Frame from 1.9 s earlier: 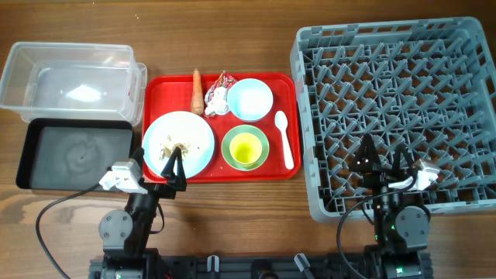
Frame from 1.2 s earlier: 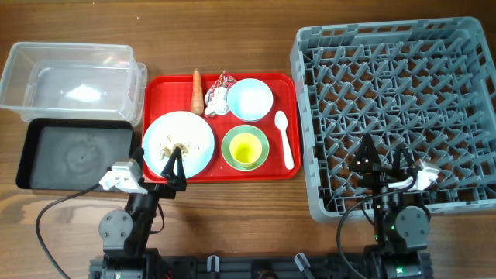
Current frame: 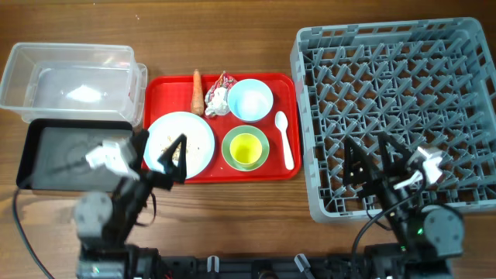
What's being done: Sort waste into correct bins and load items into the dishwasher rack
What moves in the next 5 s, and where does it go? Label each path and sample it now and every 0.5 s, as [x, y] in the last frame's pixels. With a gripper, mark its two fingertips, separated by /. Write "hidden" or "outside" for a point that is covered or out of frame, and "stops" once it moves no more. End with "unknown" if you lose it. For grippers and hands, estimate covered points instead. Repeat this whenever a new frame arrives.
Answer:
yellow cup: [246, 148] [246, 148] [246, 127] [249, 104] [258, 95] [261, 99] [318, 118] [335, 143] [331, 150] stops
robot's left gripper: [147, 129]/[182, 133] [204, 107]/[233, 99] [235, 150]/[236, 150] [228, 95]/[228, 95] [249, 103]/[249, 103] [254, 106]/[254, 106] [232, 97]/[242, 83] [223, 93]/[236, 79] [220, 92]/[236, 78] [209, 95]/[228, 79] [113, 118]/[151, 92]
robot's right gripper: [347, 138]/[379, 131] [322, 111]/[355, 117] [320, 109]/[351, 114] [301, 96]/[322, 90] [262, 117]/[266, 98] [261, 113]/[264, 95] [316, 108]/[331, 103] [339, 142]/[363, 150] [328, 127]/[360, 134] [282, 122]/[292, 120] [258, 131]/[277, 128]

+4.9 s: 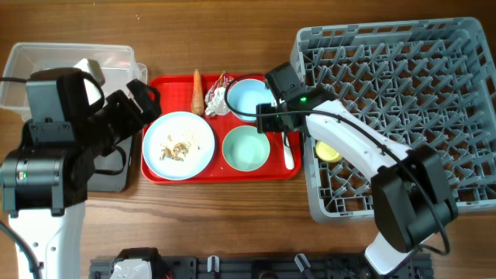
green bowl: [246, 148] [243, 149] [246, 139] [288, 98] [372, 56] [394, 72] [394, 73] [400, 75] [364, 94] [357, 98] [357, 98]
light blue bowl: [250, 99] [250, 99] [251, 98] [251, 98] [251, 98] [251, 98] [251, 98] [251, 98] [251, 98] [250, 101] [284, 79]
robot's right gripper: [258, 124]/[279, 123] [257, 146]/[266, 145] [267, 139]/[268, 139] [299, 118]/[299, 118] [402, 62]/[402, 62] [403, 75]/[403, 75] [403, 76]/[403, 76] [407, 77]/[407, 77] [315, 82]/[337, 75] [260, 101]/[278, 103] [284, 99]/[285, 99]

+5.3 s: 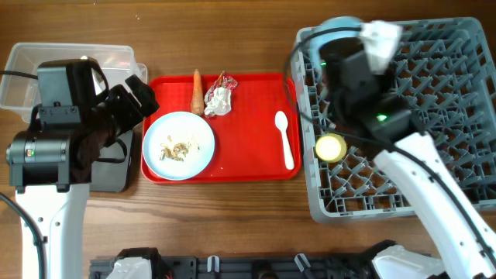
light blue bowl: [337, 43] [460, 81] [446, 83] [432, 84] [417, 86] [404, 92] stops
white plastic spoon: [284, 139] [284, 139] [284, 139] [284, 139] [284, 139] [284, 139] [283, 138] [284, 125] [317, 89] [308, 85] [308, 85]
robot's right gripper: [384, 55]/[384, 55] [470, 84]/[470, 84] [457, 87]/[457, 87] [450, 83]/[450, 83] [402, 81]/[420, 78] [260, 120]/[278, 113] [274, 142]/[289, 140] [288, 110]/[289, 110] [308, 80]/[331, 78] [321, 134]/[368, 111] [352, 140]/[401, 130]

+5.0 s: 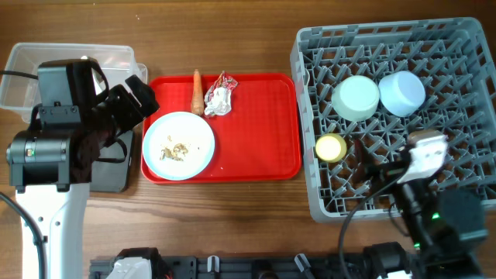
crumpled white napkin: [218, 102] [218, 102] [218, 102] [218, 102] [218, 102] [218, 102] hidden hidden hidden [105, 99] [105, 99]
red foil wrapper: [220, 89] [220, 89] [220, 89] [220, 89] [220, 89] [221, 89] [226, 91] [219, 97] [219, 98] [218, 102] [173, 99]
robot's left gripper: [113, 117]/[150, 91] [113, 117]/[150, 91] [113, 117]/[151, 91] [128, 114]/[163, 88] [129, 115]/[164, 89] [182, 112]/[212, 104] [222, 108]/[222, 108] [132, 65]/[133, 65] [144, 77]/[175, 63] [213, 96]/[229, 98] [154, 74]/[154, 74]
robot's right gripper: [355, 137]/[404, 126] [332, 149]/[373, 138] stops

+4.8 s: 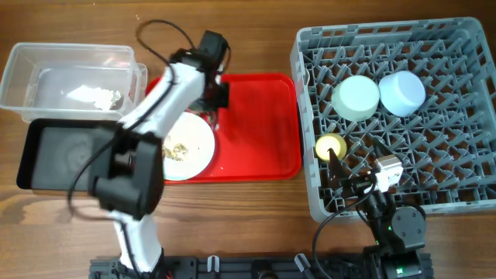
red foil wrapper: [216, 105] [88, 89] [81, 85] stops
carrot: hidden [195, 93] hidden hidden hidden [91, 177] [84, 155] [79, 141] stops
light blue plate: [178, 146] [178, 146] [178, 146] [178, 146] [178, 146] [178, 146] [178, 146] [178, 146] [177, 147] [168, 140] [133, 150]
robot's left gripper: [214, 106]/[214, 106] [74, 75]/[102, 47] [182, 97]/[212, 89] [192, 105]/[201, 103] [120, 92]/[127, 86] [66, 162]/[69, 154] [119, 145]/[132, 128] [207, 149]/[216, 149] [213, 149]/[213, 149] [203, 139]/[203, 139] [165, 136]/[165, 136]

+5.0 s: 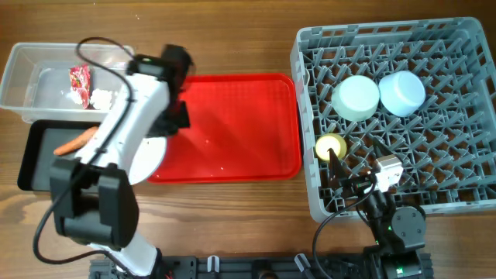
light blue plate: [133, 150] [119, 148] [102, 140] [88, 133] [143, 105] [298, 40] [313, 59] [328, 77] stops
robot's left gripper: [165, 136]/[165, 136] [137, 121]/[137, 121] [104, 119]/[104, 119] [63, 120]/[63, 120] [103, 104]/[103, 104] [308, 45]/[308, 45] [331, 52]/[331, 52] [242, 81]/[267, 55] [171, 119]/[214, 110] [110, 107]/[161, 101] [121, 141]/[164, 138]

